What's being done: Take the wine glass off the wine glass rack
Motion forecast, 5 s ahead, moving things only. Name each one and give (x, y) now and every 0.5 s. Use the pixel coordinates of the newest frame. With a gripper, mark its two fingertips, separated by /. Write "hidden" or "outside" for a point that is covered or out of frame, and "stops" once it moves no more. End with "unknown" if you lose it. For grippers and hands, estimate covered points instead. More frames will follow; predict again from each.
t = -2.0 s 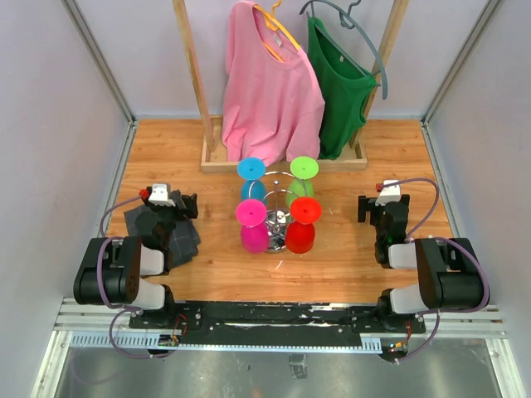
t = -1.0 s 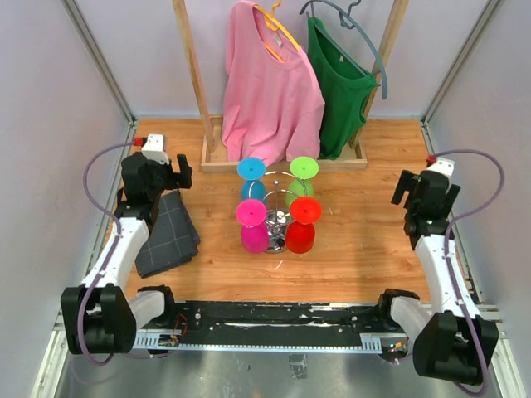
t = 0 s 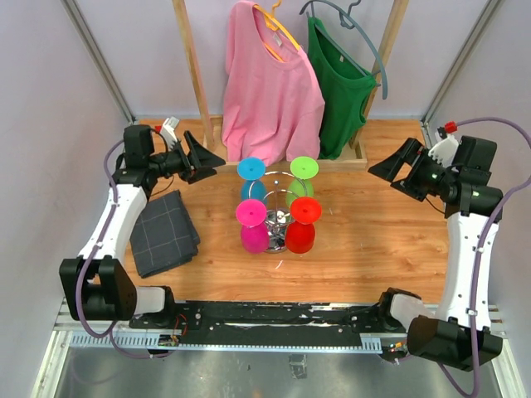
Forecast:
blue wine glass: (252, 182) (252, 182) (252, 182) (252, 182) (255, 178) (255, 177) (250, 177) (245, 167) (234, 124) (245, 100) (287, 118)
robot's left gripper: (216, 172)/(225, 161) (234, 170)/(238, 161) (237, 174)/(239, 167) (241, 173)/(242, 170) (242, 172)/(242, 172) (242, 170)/(242, 170) (236, 169)/(236, 169) (232, 160)/(232, 160) (225, 127)/(225, 127) (245, 124)/(245, 125) (281, 171)/(281, 172)
robot's right gripper: (370, 169)/(391, 183) (352, 166)/(368, 179) (349, 162)/(363, 174) (349, 161)/(363, 174) (348, 163)/(363, 175) (348, 165)/(363, 177) (348, 166)/(364, 178) (348, 167)/(363, 179) (348, 170)/(364, 181) (349, 160)/(365, 168) (353, 149)/(370, 155)

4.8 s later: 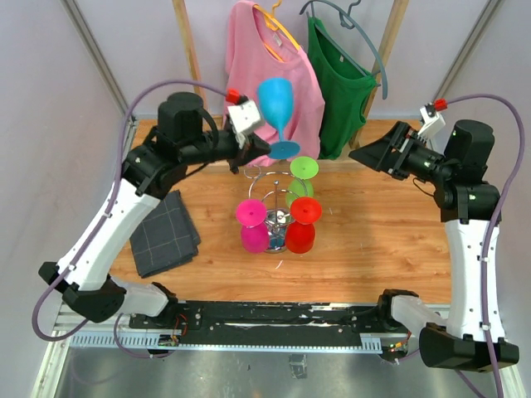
blue wine glass: (278, 111) (306, 131) (328, 137) (347, 152) (355, 164) (358, 168) (364, 171) (385, 183) (411, 182) (421, 194) (422, 196)
robot's left gripper: (272, 150)/(272, 150) (289, 176)/(289, 177) (307, 176)/(307, 176) (314, 190)/(314, 190) (318, 196)/(318, 197) (319, 197)/(319, 198) (325, 189)/(316, 203) (319, 121)/(322, 160) (244, 88)/(271, 119) (230, 107)/(259, 133) (233, 114)/(261, 139)
robot's right gripper: (351, 153)/(368, 160) (354, 144)/(371, 151) (354, 127)/(371, 134) (363, 125)/(389, 116) (362, 151)/(385, 141) (365, 161)/(376, 154) (368, 163)/(369, 162) (385, 163)/(386, 163) (403, 174)/(404, 174) (411, 185)/(412, 185) (415, 181)/(416, 181)

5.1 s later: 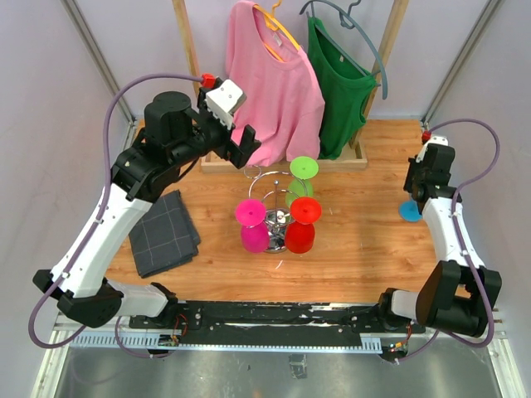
robot's left gripper: (234, 116)/(261, 141) (236, 120)/(263, 145) (232, 140)/(258, 161) (201, 169)/(223, 173) (223, 195)/(232, 185) (226, 204)/(232, 194) (233, 207)/(238, 200) (235, 210)/(239, 204) (238, 211)/(240, 207) (239, 210)/(239, 210) (239, 212)/(239, 212)
robot's right gripper: (414, 181)/(415, 182) (400, 183)/(425, 188) (406, 173)/(441, 179) (424, 169)/(466, 176) (396, 168)/(437, 169) (342, 166)/(379, 159) (335, 165)/(371, 157) stops

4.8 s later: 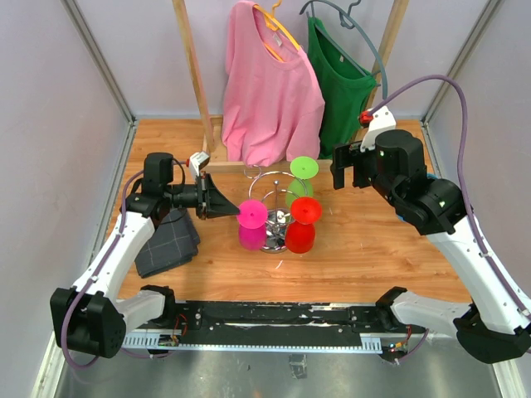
magenta wine glass: (252, 225) (246, 228) (235, 226) (224, 198) (216, 156) (264, 106) (334, 124) (376, 160) (388, 173) (388, 178) (391, 187)
robot's left gripper: (239, 211)/(239, 211) (236, 214)/(236, 214) (221, 214)/(221, 214) (211, 193)/(211, 193) (201, 157)/(201, 157) (261, 119)/(261, 119) (331, 145)/(331, 145) (352, 210)/(352, 210) (363, 206)/(363, 207) (358, 219)/(357, 219) (360, 222)/(360, 222)
robot's right gripper: (333, 166)/(369, 157) (333, 166)/(370, 157) (334, 167)/(371, 158) (334, 167)/(371, 158) (335, 166)/(372, 157) (366, 150)/(406, 148) (426, 163)/(471, 171) (432, 141)/(481, 147) (401, 145)/(442, 146) (391, 155)/(430, 151) (382, 166)/(416, 160)

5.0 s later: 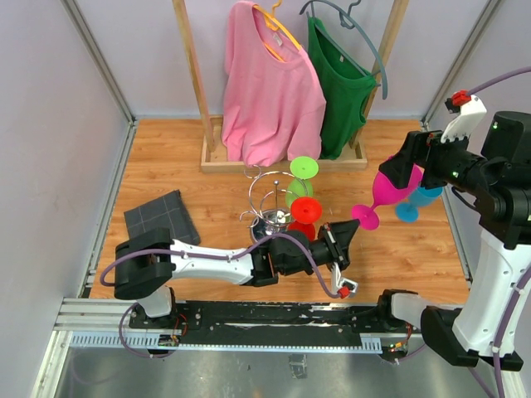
magenta wine glass: (392, 188) (389, 192) (394, 187) (407, 161) (402, 156) (395, 171) (393, 180) (390, 191) (387, 198) stops
robot's left gripper: (359, 223)/(359, 223) (360, 225)/(359, 225) (360, 223)/(359, 224) (365, 206)/(356, 223) (367, 104)/(385, 145) (266, 56)/(303, 89) (224, 96)/(260, 121) (233, 104)/(267, 128) (236, 105)/(269, 130) (239, 111)/(271, 136) (205, 91)/(239, 106)
robot's right gripper: (382, 166)/(415, 161) (375, 175)/(399, 170) (386, 174)/(387, 174) (405, 143)/(406, 143) (398, 131)/(399, 131) (383, 152)/(384, 152) (381, 172)/(382, 171) (376, 178)/(377, 178) (374, 184)/(376, 184) (368, 181)/(394, 182) (375, 168)/(404, 168)

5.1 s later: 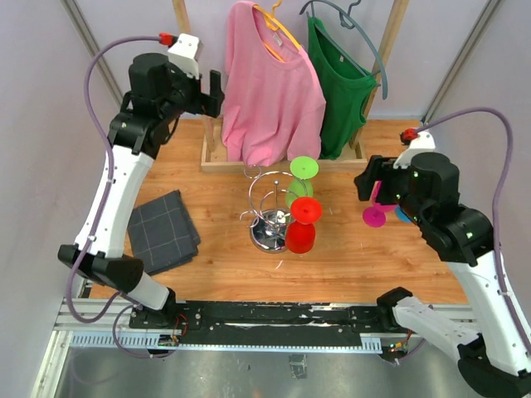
red wine glass: (303, 226) (303, 226) (303, 225) (305, 225) (306, 223) (309, 222) (312, 227) (324, 229) (338, 206) (339, 141) (308, 115)
robot's left gripper: (192, 85)/(225, 94) (188, 100)/(217, 104) (191, 106)/(220, 109) (192, 108)/(221, 112) (193, 109)/(221, 114) (193, 110)/(221, 114) (193, 110)/(221, 114) (195, 111)/(222, 115) (195, 110)/(222, 115) (184, 112)/(214, 117) (180, 112)/(211, 118)
robot's right gripper: (358, 178)/(385, 178) (327, 200)/(344, 203) (316, 211)/(326, 215) (316, 209)/(320, 211) (317, 212)/(318, 212) (320, 211)/(320, 211) (324, 217)/(324, 217) (341, 222)/(341, 222) (350, 195)/(351, 196) (349, 136)/(350, 136) (320, 106)/(321, 105)

